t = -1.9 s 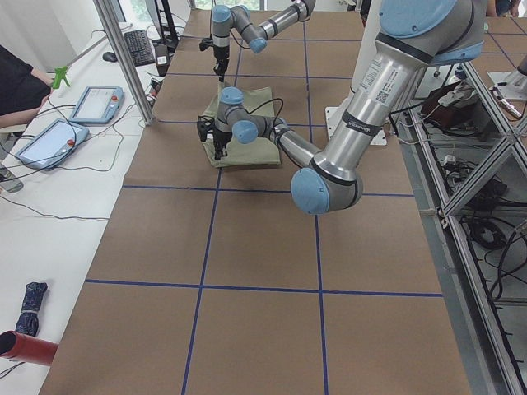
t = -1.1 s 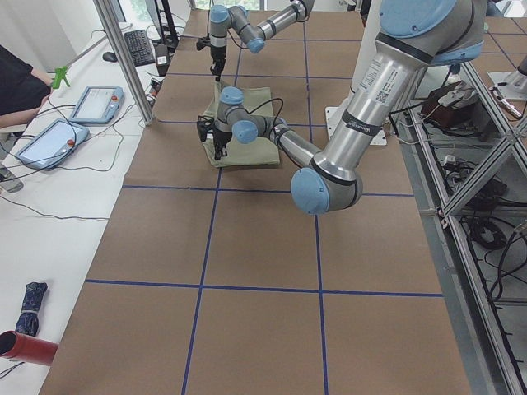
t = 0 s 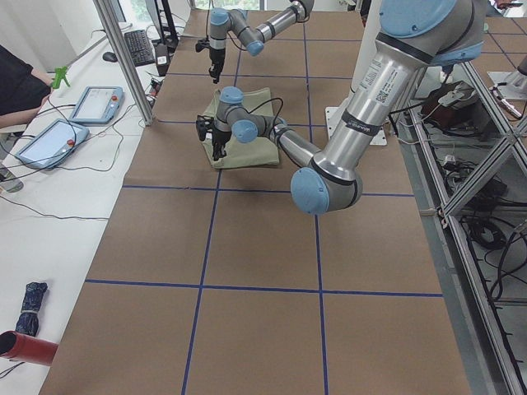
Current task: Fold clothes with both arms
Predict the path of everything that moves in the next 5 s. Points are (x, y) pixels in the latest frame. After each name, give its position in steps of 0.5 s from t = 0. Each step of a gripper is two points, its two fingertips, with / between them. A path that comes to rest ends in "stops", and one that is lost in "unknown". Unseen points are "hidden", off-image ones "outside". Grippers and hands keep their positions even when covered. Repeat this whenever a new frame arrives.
olive green shirt: (241, 129) (241, 129) (241, 129) (241, 129) (241, 129) (241, 129) (244, 127) (248, 122) (252, 117) (271, 104) (281, 101)
robot's left gripper: (216, 160)/(215, 158) (217, 162)/(214, 152) (218, 157)/(214, 141) (218, 153)/(214, 137) (219, 151)/(215, 135) (219, 151)/(215, 135) (219, 149)/(215, 133) (219, 148)/(215, 132) (219, 146)/(215, 130) (218, 145)/(214, 128) (219, 142)/(216, 126)
robot's right gripper: (216, 84)/(217, 83) (215, 86)/(221, 80) (232, 83)/(237, 77) (257, 88)/(261, 81) (263, 92)/(266, 86) (265, 93)/(266, 91) (266, 92)/(266, 91) (270, 87)/(270, 87) (283, 76)/(283, 76) (312, 71)/(312, 70) (333, 73)/(333, 71)

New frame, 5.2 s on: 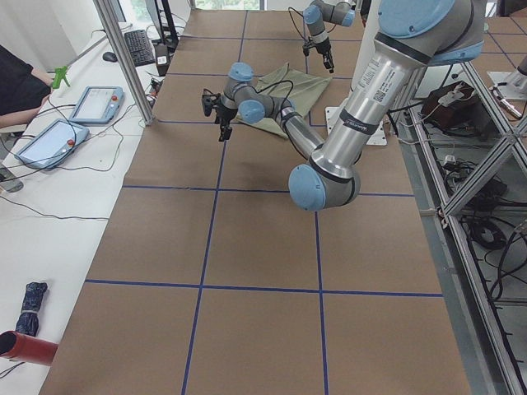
olive green shirt: (283, 100) (283, 100) (283, 100) (283, 100) (283, 100) (283, 100) (280, 101) (275, 104) (264, 110) (254, 116) (246, 120)
robot's left gripper: (221, 141)/(218, 125) (243, 139)/(239, 123) (274, 136)/(267, 122) (284, 137)/(276, 123) (290, 139)/(283, 127) (289, 137)/(285, 131) (285, 132)/(285, 132) (264, 134)/(264, 133) (236, 142)/(236, 142) (206, 140)/(206, 140) (193, 127)/(193, 126)
robot's right gripper: (332, 74)/(332, 69) (300, 67)/(305, 61) (274, 56)/(280, 52) (268, 54)/(275, 51) stops

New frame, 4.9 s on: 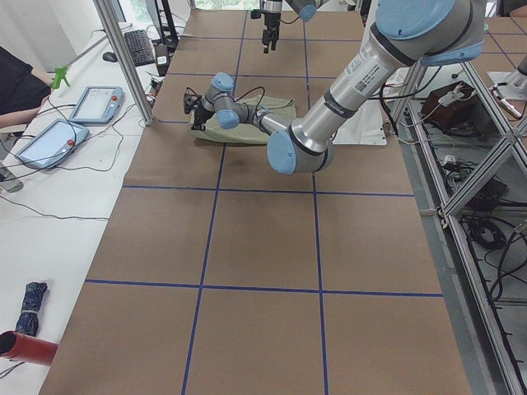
robot's left gripper: (194, 130)/(194, 129) (189, 128)/(189, 125) (182, 137)/(183, 122) (195, 149)/(197, 132) (220, 135)/(222, 117) (229, 134)/(231, 116) (232, 135)/(234, 117) (234, 136)/(235, 117) stops
robot's right gripper: (266, 55)/(273, 52) (267, 55)/(273, 52) (265, 59)/(271, 56) (265, 73)/(268, 66) (268, 93)/(269, 83) (279, 107)/(277, 95) (284, 110)/(281, 98) (286, 109)/(283, 96) (286, 108)/(283, 96) (286, 104)/(283, 91) (287, 95)/(284, 82)

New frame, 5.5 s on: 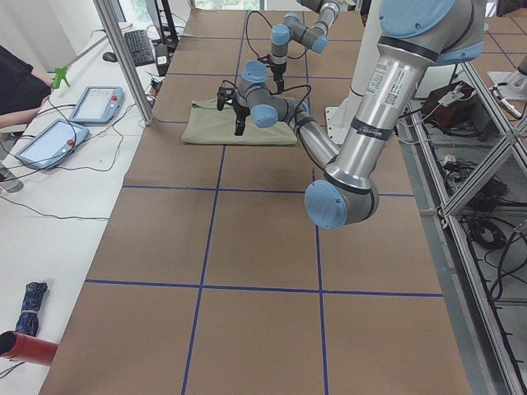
robot's right gripper: (280, 94)/(276, 82) (270, 102)/(267, 90) (268, 106)/(264, 93) (268, 106)/(264, 93) (269, 106)/(265, 93) (268, 100)/(265, 88) (266, 95)/(262, 82) (255, 95)/(251, 83) (242, 104)/(238, 92) (239, 107)/(235, 95) (234, 102)/(231, 90)

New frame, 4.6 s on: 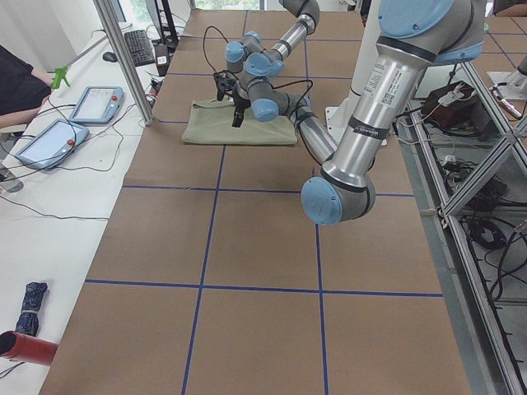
robot's left gripper: (234, 126)/(237, 108) (234, 127)/(237, 109) (234, 126)/(237, 108) (232, 126)/(235, 108) (231, 126)/(234, 108) (231, 126)/(234, 108) (231, 125)/(234, 107) (240, 126)/(241, 108) (268, 130)/(264, 113) (290, 137)/(283, 121) (294, 144)/(286, 129)
robot's right gripper: (238, 107)/(235, 94) (234, 101)/(230, 89) (228, 94)/(225, 82) (218, 101)/(215, 88) (214, 105)/(211, 92) (212, 102)/(210, 90) (208, 93)/(207, 81) (217, 91)/(215, 80) (244, 85)/(242, 76) (257, 83)/(257, 75) (260, 85)/(259, 77)

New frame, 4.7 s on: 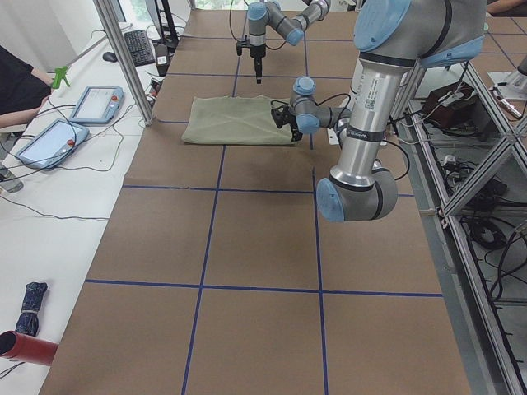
robot's left gripper: (293, 141)/(285, 125) (294, 145)/(287, 130) (294, 144)/(288, 132) (294, 145)/(289, 135) (294, 145)/(290, 135) (293, 143)/(291, 139) (293, 140)/(293, 139) (297, 136)/(297, 136) stops
robot's right gripper: (259, 84)/(258, 76) (260, 85)/(259, 77) (260, 85)/(259, 77) (260, 85)/(259, 77) (260, 85)/(259, 77) (260, 85)/(259, 77) (260, 85)/(260, 77) (272, 93)/(274, 85) (288, 101)/(293, 91) (295, 106)/(301, 96) (292, 106)/(298, 97)

